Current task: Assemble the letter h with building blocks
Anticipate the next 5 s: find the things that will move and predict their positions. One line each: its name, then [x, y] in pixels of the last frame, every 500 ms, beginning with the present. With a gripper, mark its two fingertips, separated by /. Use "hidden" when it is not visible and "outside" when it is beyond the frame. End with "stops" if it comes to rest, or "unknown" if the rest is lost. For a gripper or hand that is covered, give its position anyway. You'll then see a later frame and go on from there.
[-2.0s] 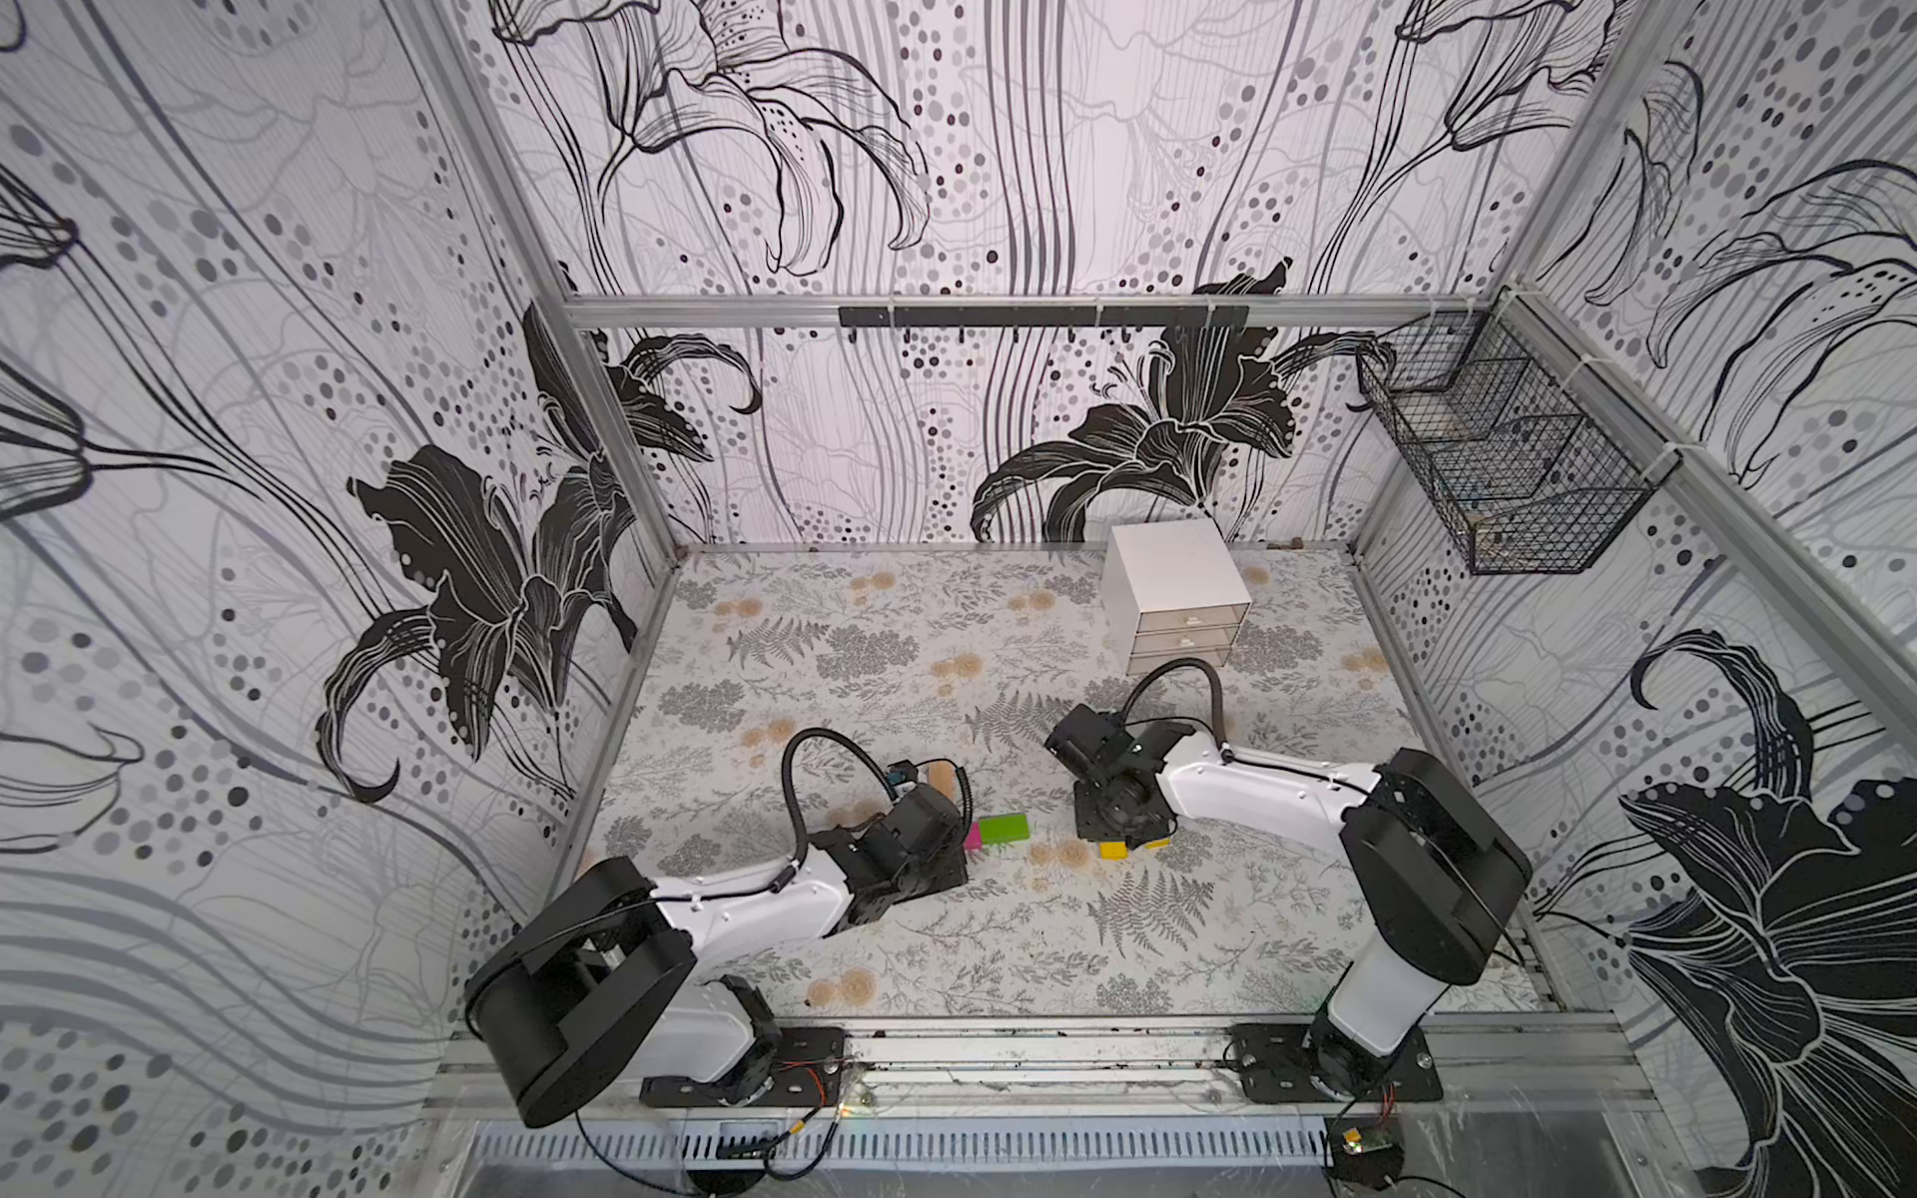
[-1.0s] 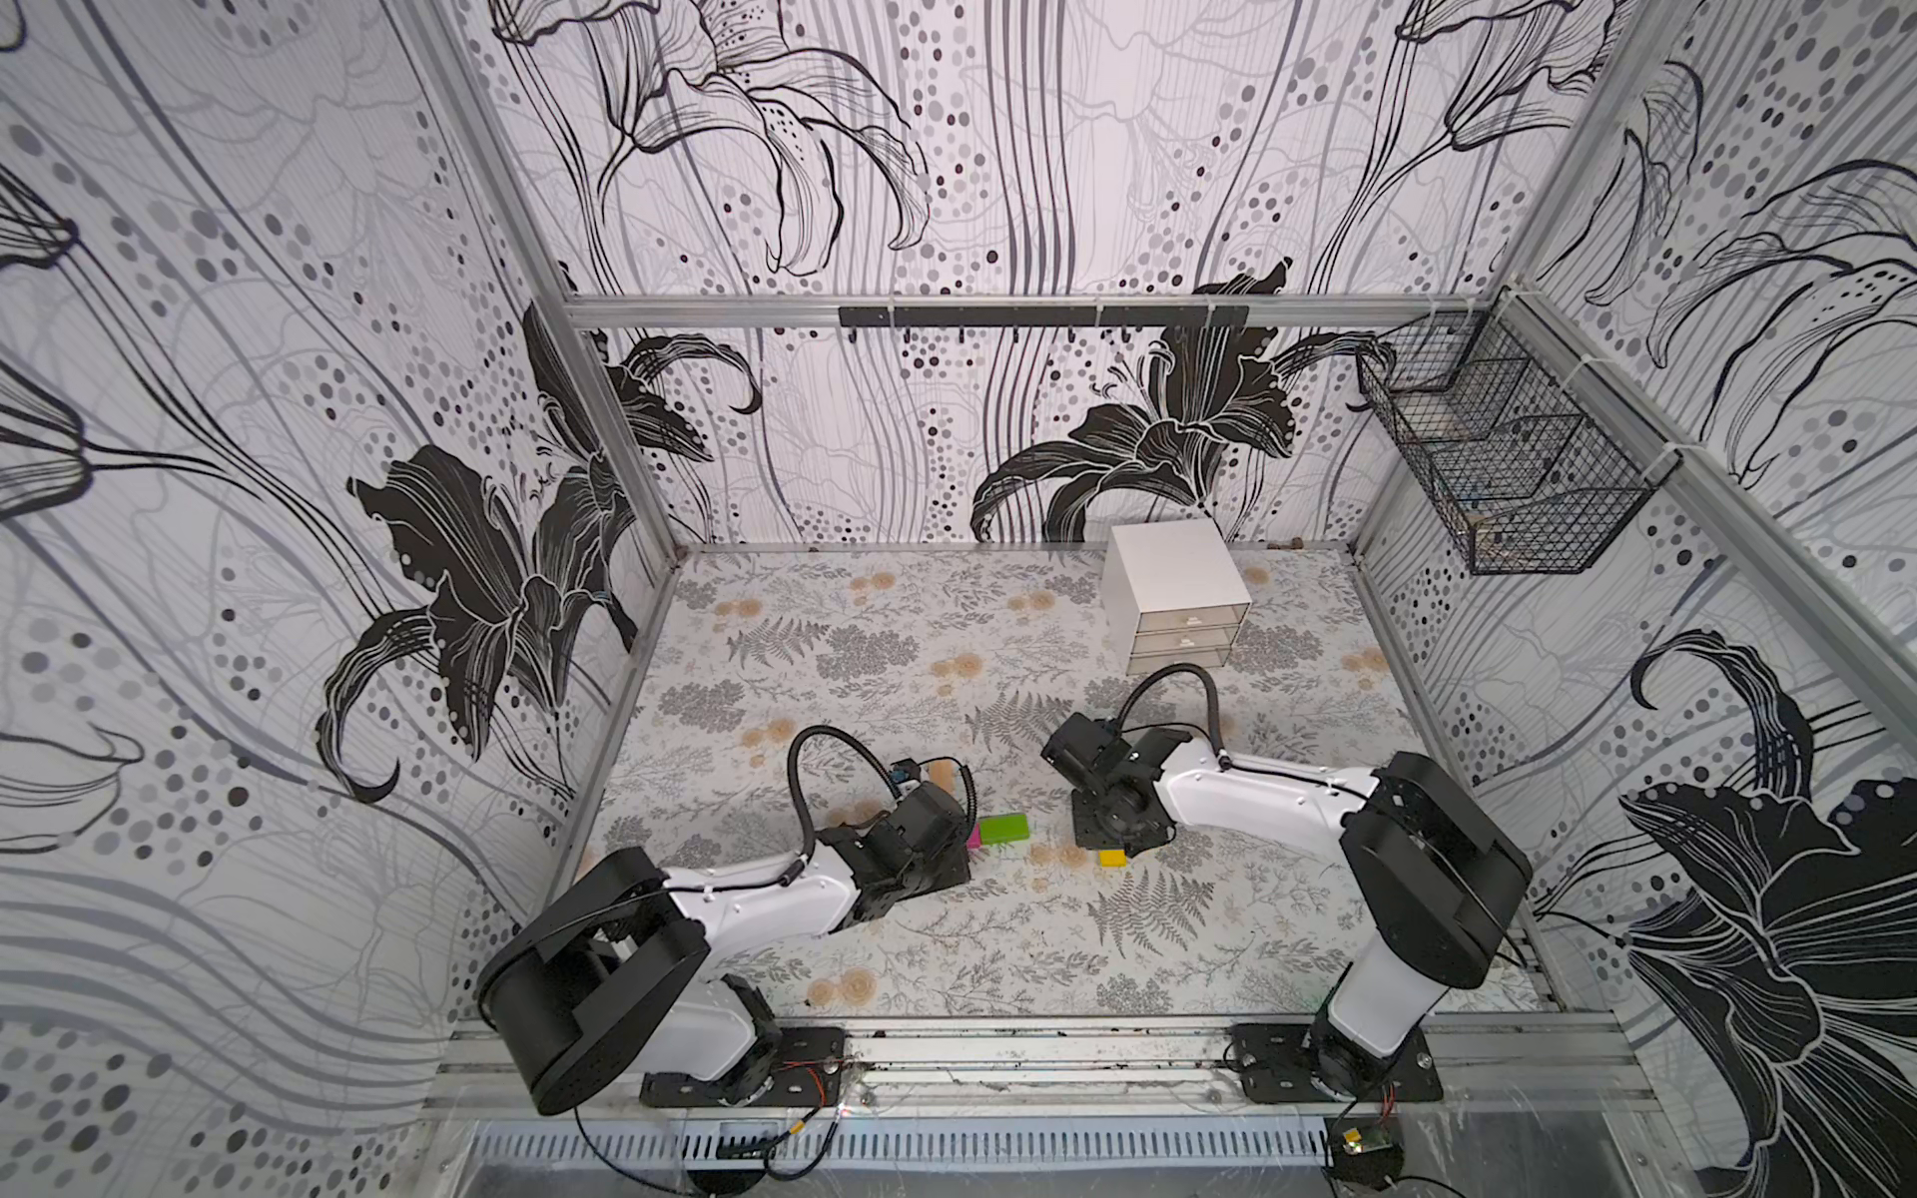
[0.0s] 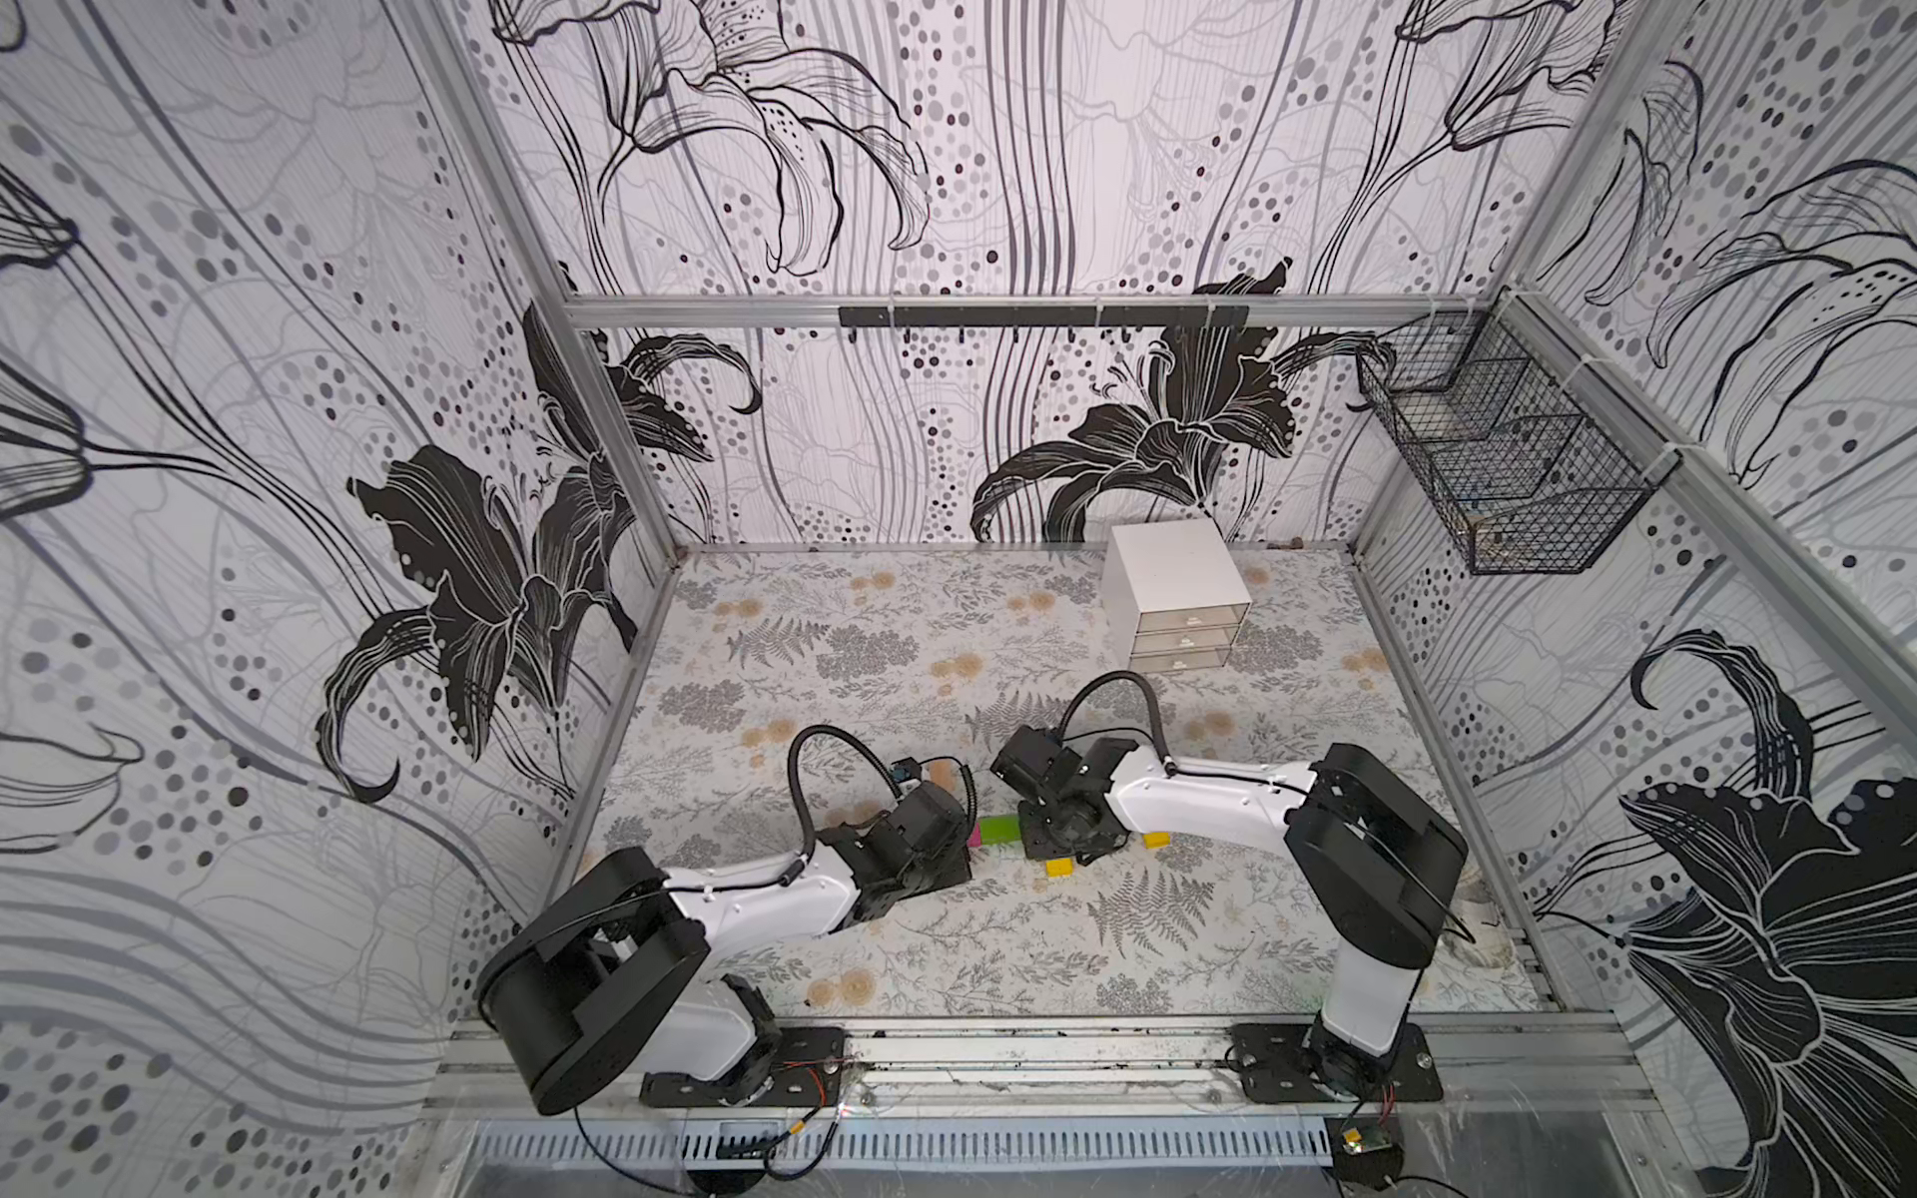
long yellow block: [1054, 839] [1053, 839] [1052, 839] [1051, 839] [1061, 834] [1075, 827] [949, 919] stops
robot's left gripper: [951, 856]/[956, 854] [953, 853]/[958, 851] [954, 853]/[959, 851] [915, 836]/[928, 832] [882, 843]/[891, 839] stops
robot's right gripper: [1040, 842]/[1062, 838] [1037, 843]/[1059, 840] [1036, 845]/[1058, 841] [1036, 845]/[1058, 841] [1036, 845]/[1058, 841] [1045, 828]/[1069, 825] [935, 917]/[959, 909] [938, 919]/[969, 911] [955, 927]/[994, 920] [936, 917]/[963, 913] [941, 916]/[971, 912]

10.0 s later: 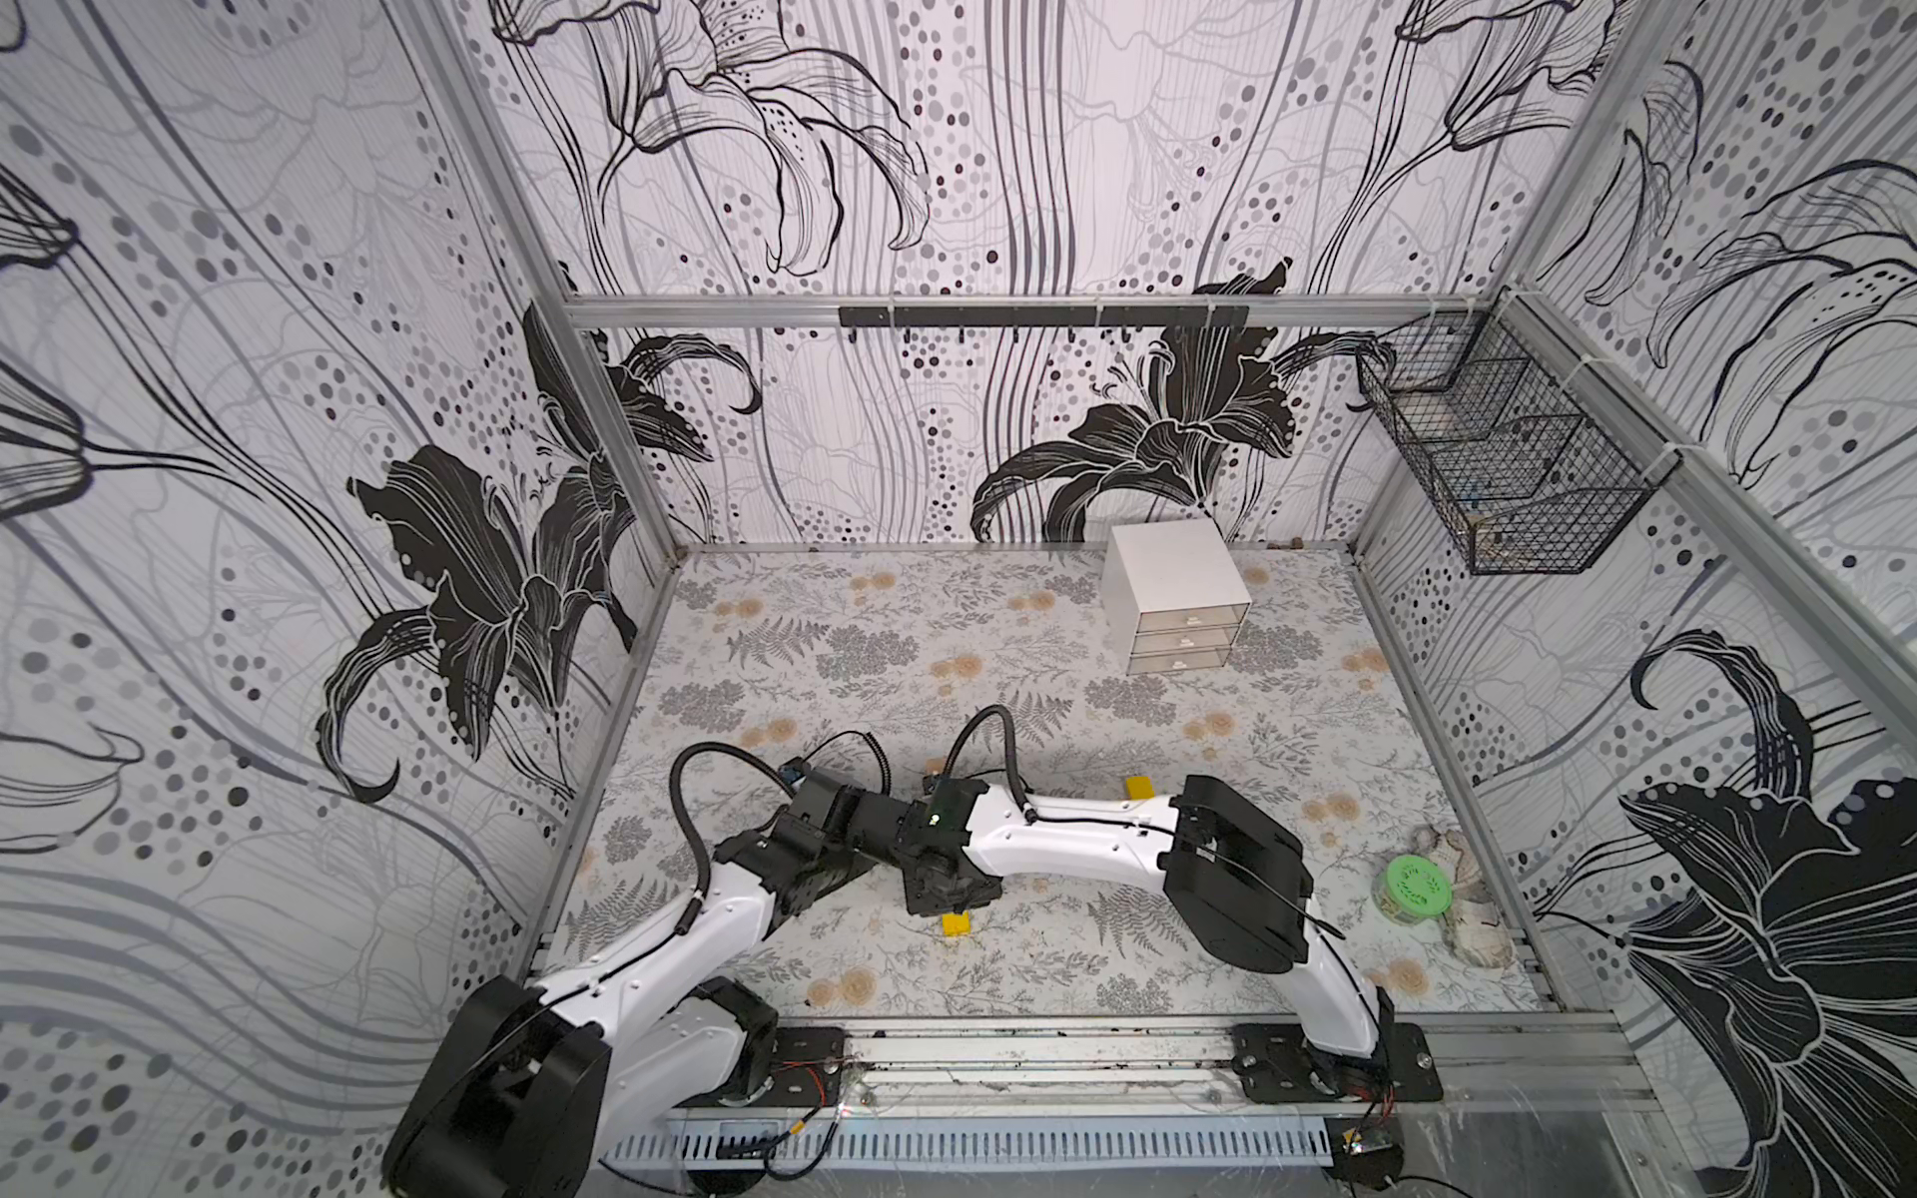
robot's left gripper: [858, 851]/[867, 846] [799, 859]/[846, 829] [798, 867]/[843, 837] [803, 864]/[846, 836] [804, 864]/[847, 837] [805, 853]/[849, 825] [841, 819]/[882, 795] [836, 842]/[881, 815] [843, 834]/[882, 810] stops
robot's right gripper: [939, 893]/[965, 889] [932, 890]/[958, 885] [935, 887]/[959, 883] [940, 887]/[964, 884] [931, 889]/[979, 883] [978, 836]/[1035, 830] [1180, 816]/[1252, 832] [1176, 821]/[1241, 838] [1148, 822]/[1200, 830] [1129, 815]/[1171, 818] [1129, 820]/[1150, 820]

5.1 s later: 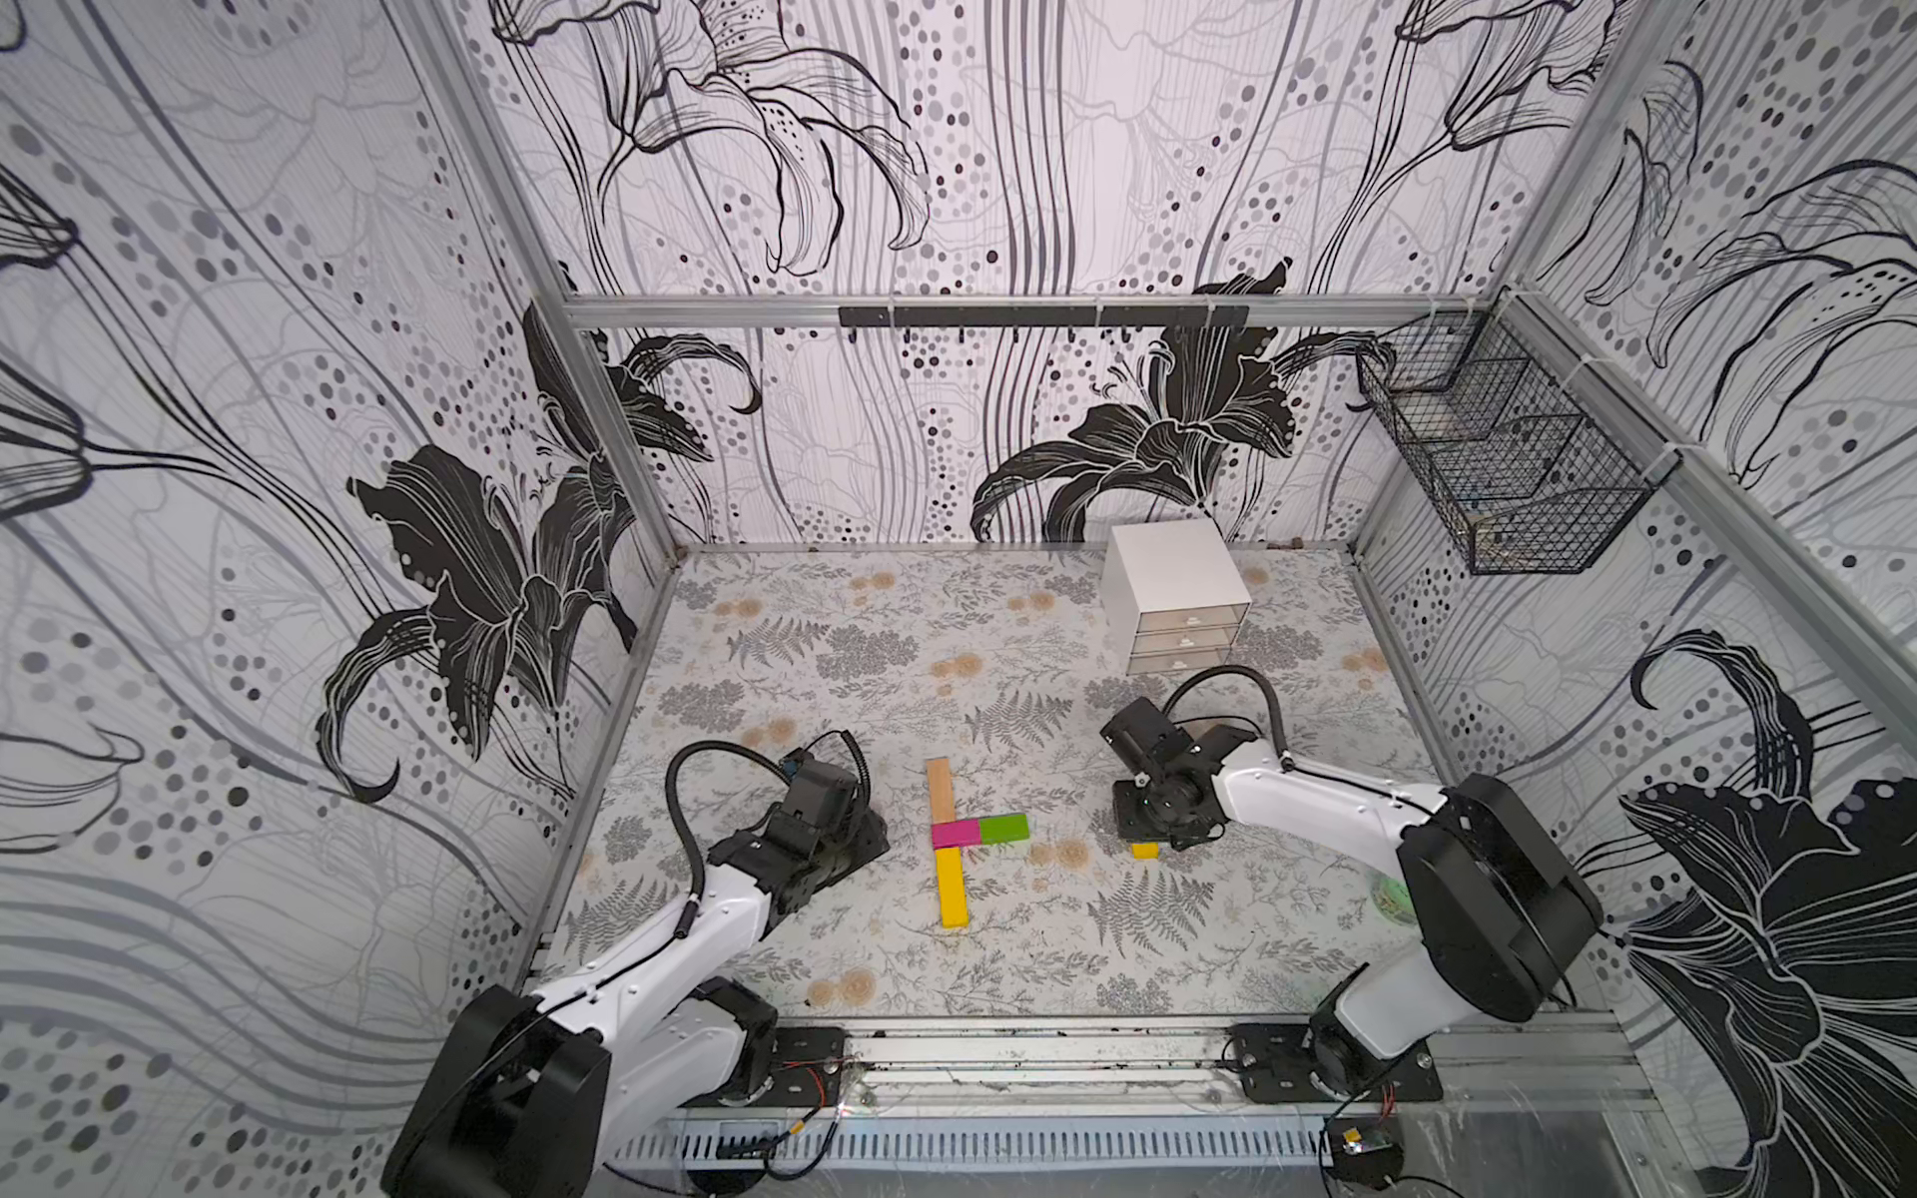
long yellow block: [1141, 821] [1144, 818] hidden hidden [991, 1024] [986, 994] [986, 982] [986, 977] stops
robot's right gripper: [1128, 826]/[1149, 825] [1129, 822]/[1152, 821] [1112, 896]/[1136, 890] [1003, 1009]/[1026, 996] [984, 1029]/[1007, 1015] [974, 1001]/[998, 990] [976, 990]/[999, 979] [973, 984]/[996, 974] stops

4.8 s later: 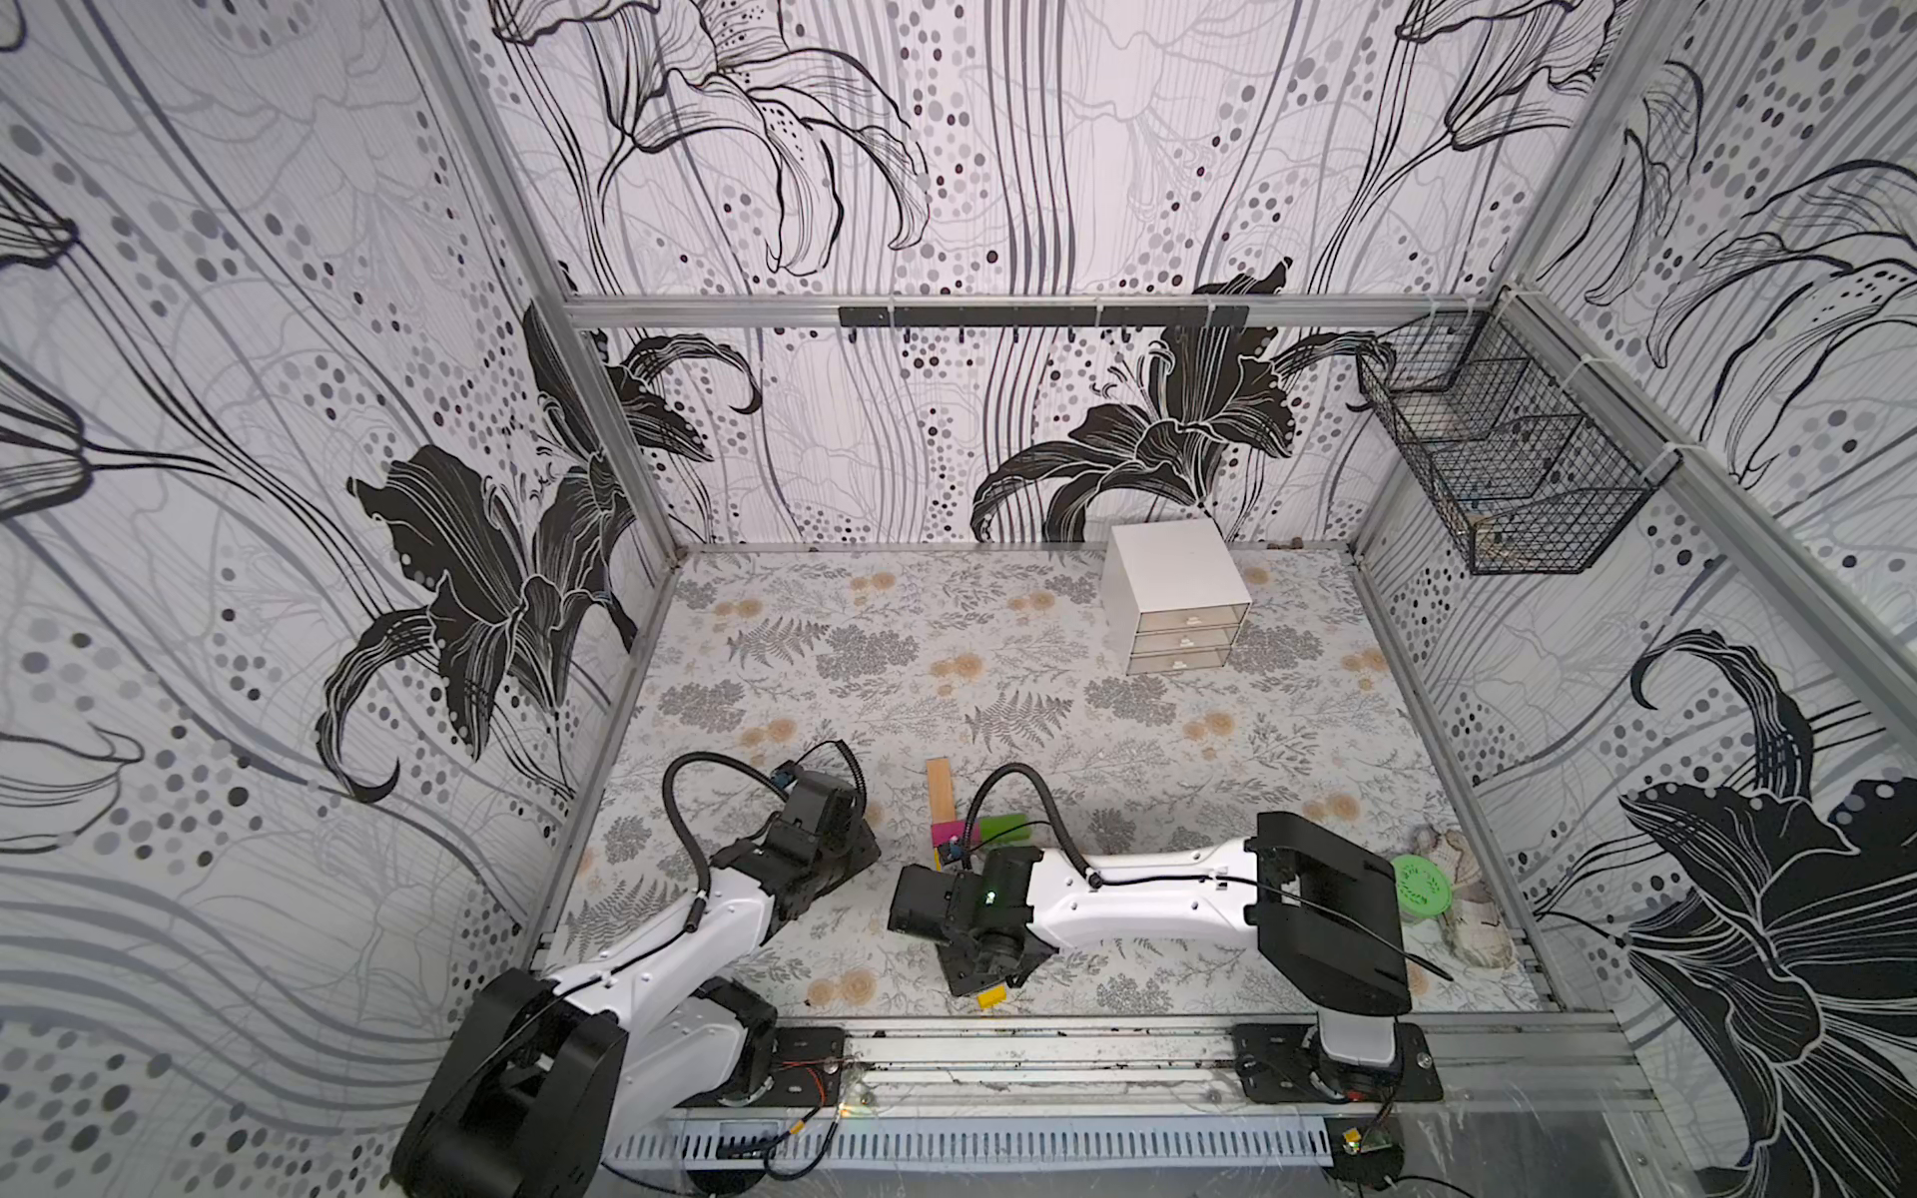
long yellow block: [979, 964] [1011, 947] [1052, 912] [1035, 910] [1033, 910] hidden hidden hidden hidden hidden hidden
robot's right gripper: [969, 971]/[992, 962] [997, 970]/[1020, 960] [1045, 924]/[1068, 918] [1020, 915]/[1042, 910] [1022, 925]/[1061, 917] [1021, 942]/[1057, 932] [1028, 936]/[1045, 931] [1012, 934]/[1056, 924] [1016, 932]/[1042, 926] [1019, 925]/[1043, 920] [1017, 917]/[1041, 914]

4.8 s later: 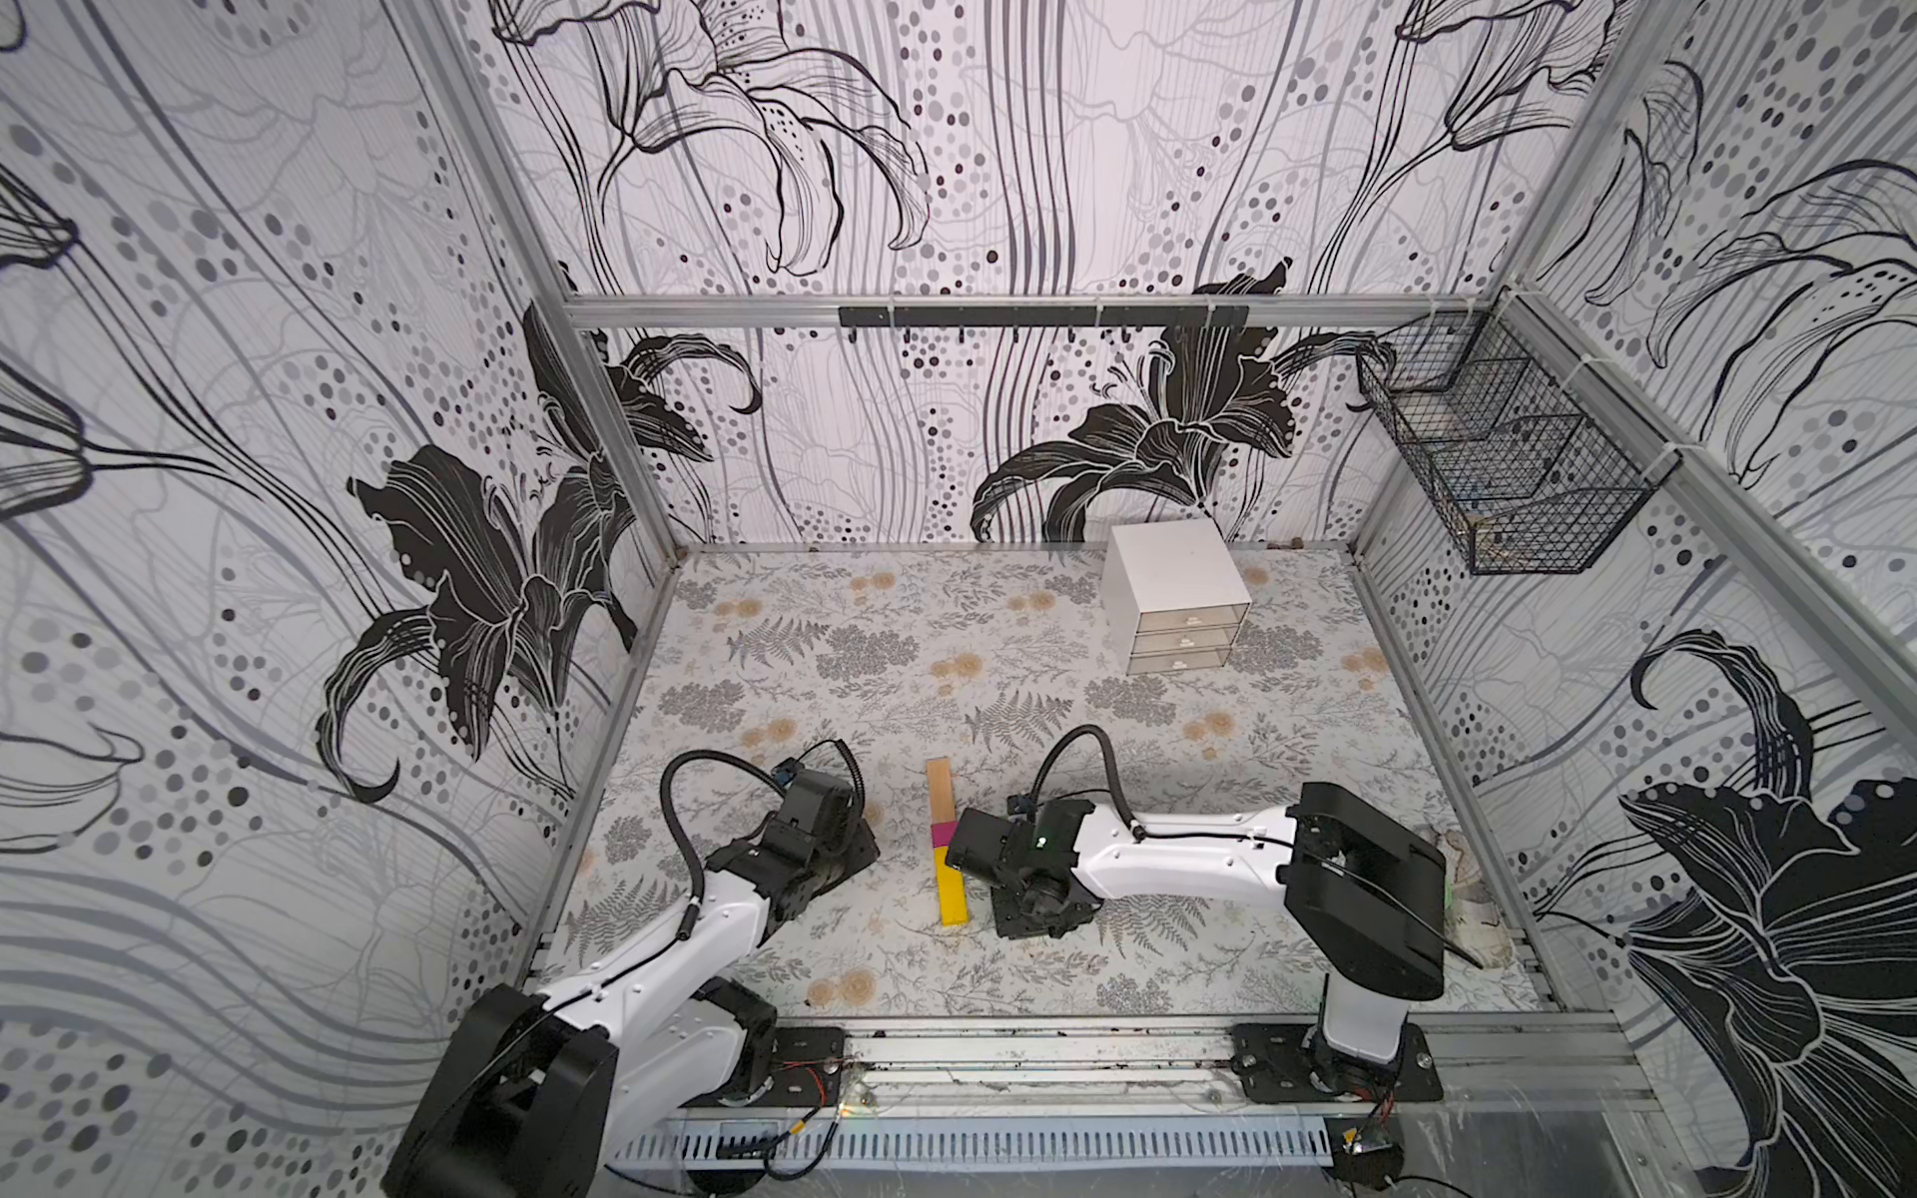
robot's right gripper: [1019, 920]/[1043, 916] [1014, 910]/[1038, 907] [1014, 907]/[1038, 905] [1016, 905]/[1039, 902] [1014, 903]/[1037, 900] [1014, 903]/[1037, 900] [1016, 903]/[1039, 900] [1010, 904]/[1047, 899] [1002, 894]/[1056, 886] [1045, 925]/[1100, 913] [1044, 944]/[1098, 930]

